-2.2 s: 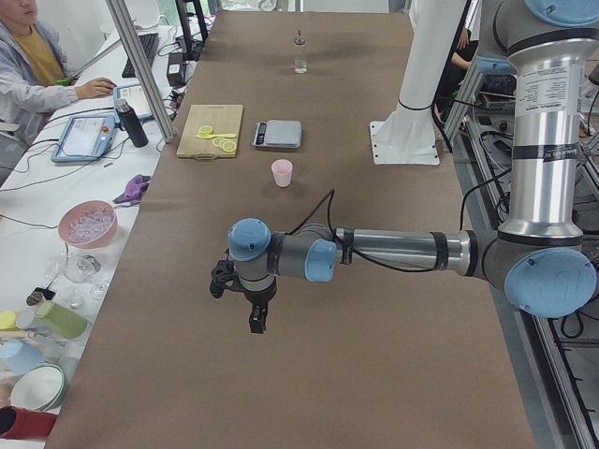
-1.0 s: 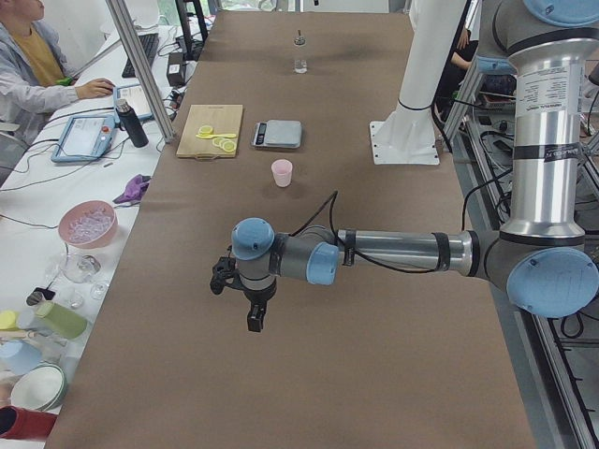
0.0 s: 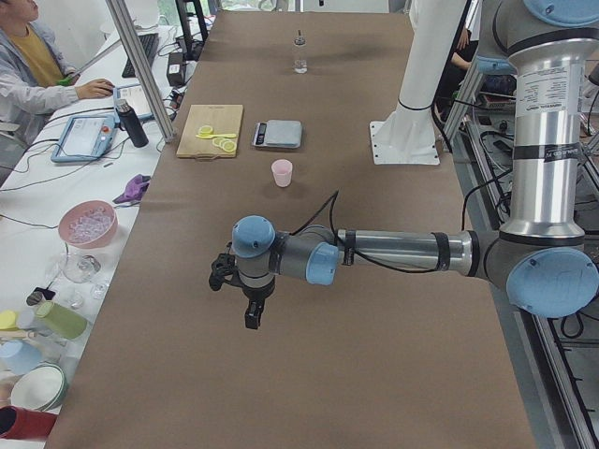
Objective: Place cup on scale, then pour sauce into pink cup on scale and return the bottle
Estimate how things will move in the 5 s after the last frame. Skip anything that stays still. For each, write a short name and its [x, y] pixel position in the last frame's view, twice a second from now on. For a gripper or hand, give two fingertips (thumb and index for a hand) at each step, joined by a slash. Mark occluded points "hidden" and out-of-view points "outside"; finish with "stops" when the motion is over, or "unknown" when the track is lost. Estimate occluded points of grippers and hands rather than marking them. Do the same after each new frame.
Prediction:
pink plastic cup: [282, 173] [282, 173] [282, 173] [282, 173] [282, 173] [282, 173] [282, 168] [281, 154] [280, 140] [280, 126] [281, 123]
hand on the right: [74, 79]/[80, 75] [91, 66]/[99, 61] [108, 53]/[119, 48] [125, 40]/[139, 35] stops
robot's left gripper: [256, 323]/[265, 292] [260, 285]/[266, 258] [277, 223]/[280, 200] [286, 186]/[288, 168] [287, 181]/[288, 165] [284, 183]/[285, 168] [285, 181]/[285, 175] [284, 165]/[284, 164] [278, 134]/[278, 133] [279, 124]/[279, 124] [284, 126]/[284, 126]

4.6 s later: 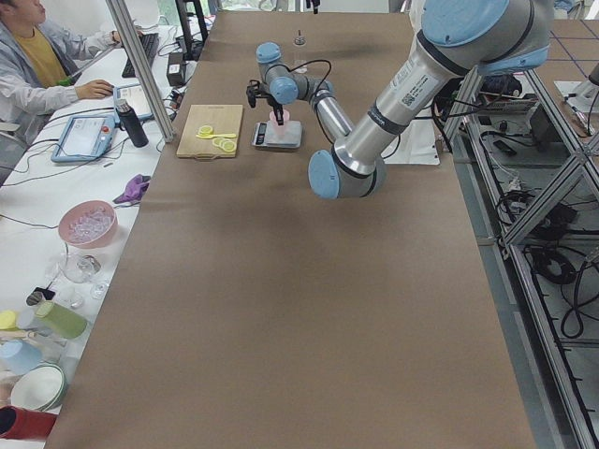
robot's left gripper: [281, 125]/[281, 125] [284, 126]/[284, 126] [283, 127]/[282, 117] [279, 130]/[278, 112] [279, 135]/[276, 117] [277, 139]/[274, 121] [273, 142]/[271, 123] stops
robot's right gripper: [316, 12]/[309, 7] [317, 13]/[310, 8] [316, 14]/[310, 9] [319, 16]/[311, 11] [318, 26]/[307, 21] [312, 33]/[301, 30] [312, 44]/[301, 40] [311, 50]/[299, 46] [310, 53]/[298, 48] [308, 54]/[296, 49] [305, 57]/[293, 51]

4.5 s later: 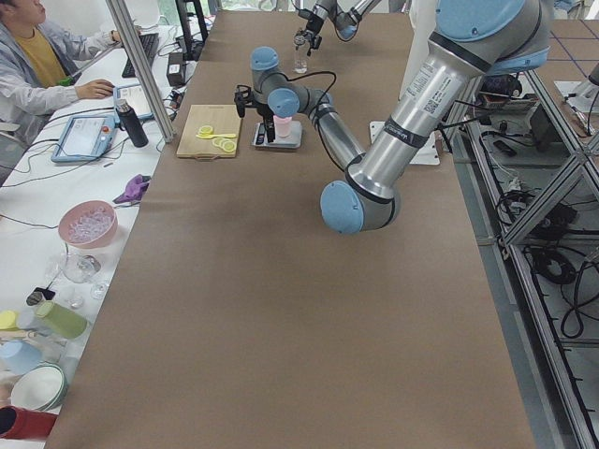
clear glass sauce bottle: [300, 54] [300, 54] [299, 54] [298, 53] [291, 56] [283, 60] [281, 70] [284, 85] stops
hand on the left: [105, 85]/[114, 87] [105, 85]/[114, 87] [105, 85]/[114, 87] [105, 85]/[114, 87] [105, 85]/[114, 87] [105, 84]/[114, 86] [105, 84]/[114, 86] [104, 84]/[113, 85] [99, 84]/[108, 82] [95, 83]/[103, 79] [88, 80]/[95, 76]
hand on the right: [127, 39]/[142, 34] [127, 39]/[142, 34] [127, 39]/[142, 34] [127, 39]/[142, 34] [127, 39]/[142, 34] [127, 39]/[142, 34] [127, 39]/[141, 34] [122, 38]/[135, 32] [107, 33]/[118, 28] [92, 29]/[101, 24] [79, 47]/[87, 43]
robot's left gripper: [270, 142]/[267, 123] [270, 143]/[267, 124] [269, 143]/[265, 124] [269, 143]/[265, 124] [266, 141]/[263, 122] [259, 144]/[255, 125] [249, 165]/[247, 145] [239, 196]/[241, 175] [234, 223]/[240, 201] stops
robot's right gripper: [308, 54]/[296, 48] [305, 57]/[293, 51] [302, 59]/[291, 53] [300, 59]/[292, 55] [296, 60]/[287, 56] [284, 63]/[276, 58] [281, 79]/[274, 72] [288, 96]/[281, 85] stops

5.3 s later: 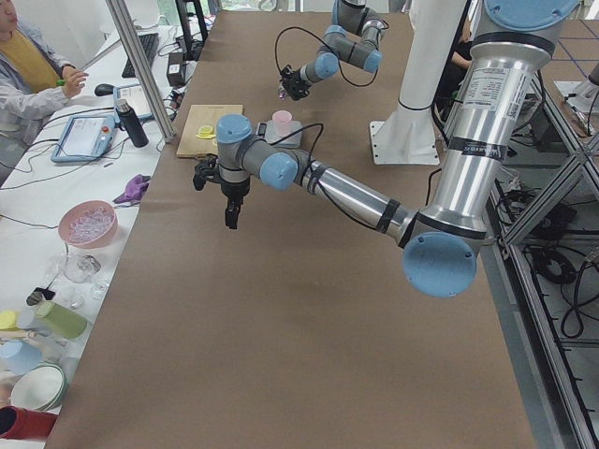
clear glass sauce bottle: [285, 88] [282, 87] [281, 86] [280, 84] [280, 81] [282, 75] [285, 65] [285, 54] [284, 44] [288, 42] [291, 40]
hand on the left: [81, 77]/[88, 74] [74, 87]/[83, 89] [72, 91]/[81, 95] stops
robot's right gripper: [290, 91]/[282, 80] [287, 89]/[278, 79] [285, 84]/[274, 77] [284, 79]/[272, 74] [283, 79]/[271, 73] [289, 73]/[278, 65] [295, 74]/[285, 63] [290, 62]/[281, 52] [287, 50]/[279, 42] [289, 45]/[281, 38] [292, 45]/[285, 40]

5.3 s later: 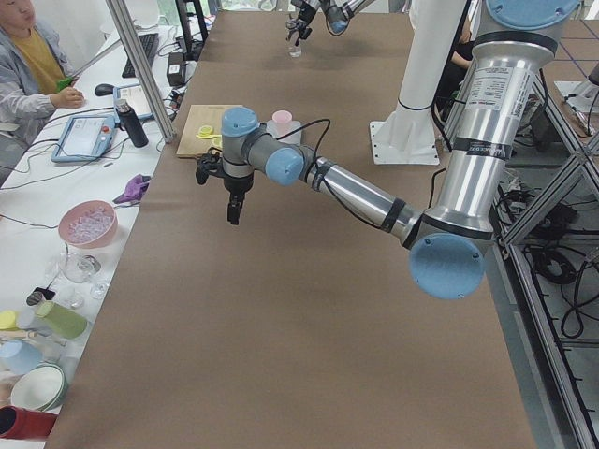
hand on the left: [75, 90]/[84, 94] [75, 90]/[84, 94] [75, 90]/[84, 94] [75, 90]/[84, 94] [74, 90]/[84, 94] [65, 86]/[77, 92] [57, 83]/[70, 89] [59, 83]/[71, 88] [62, 83]/[72, 88] [62, 81]/[70, 90] [70, 80]/[78, 86]
robot's left gripper: [235, 223]/[241, 200] [235, 223]/[241, 200] [235, 222]/[241, 199] [236, 219]/[242, 196] [236, 219]/[242, 196] [236, 219]/[242, 196] [236, 219]/[242, 196] [237, 222]/[243, 199] [235, 231]/[241, 208] [225, 254]/[236, 231] [216, 282]/[231, 255]
robot's right gripper: [295, 44]/[287, 39] [297, 46]/[289, 42] [299, 47]/[291, 43] [300, 47]/[292, 43] [304, 45]/[293, 40] [314, 40]/[303, 35] [316, 28]/[308, 23] [304, 26]/[300, 21] [294, 18]/[289, 10] [290, 6]/outside [292, 5]/outside

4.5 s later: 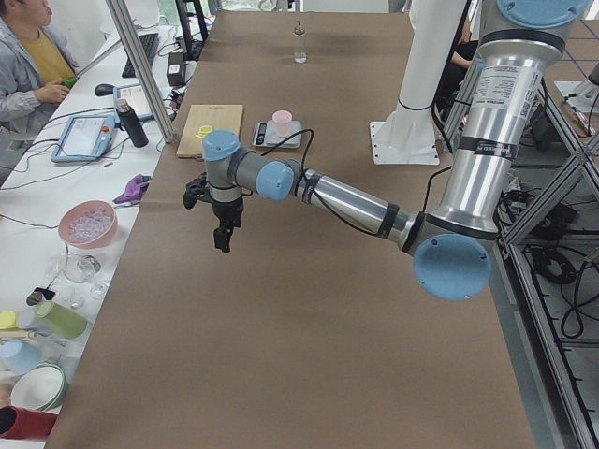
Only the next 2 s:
hand on the left: [62, 81]/[69, 90] [70, 80]/[78, 86] [78, 79]/[87, 83] [82, 80]/[91, 82] [68, 85]/[76, 88]
robot's left gripper: [225, 253]/[237, 230] [216, 280]/[231, 254] [227, 319]/[238, 287] [229, 325]/[240, 292] [230, 326]/[242, 292]
robot's right gripper: [290, 6]/outside [292, 5]/outside [298, 6]/outside [303, 6]/outside [307, 7]/outside

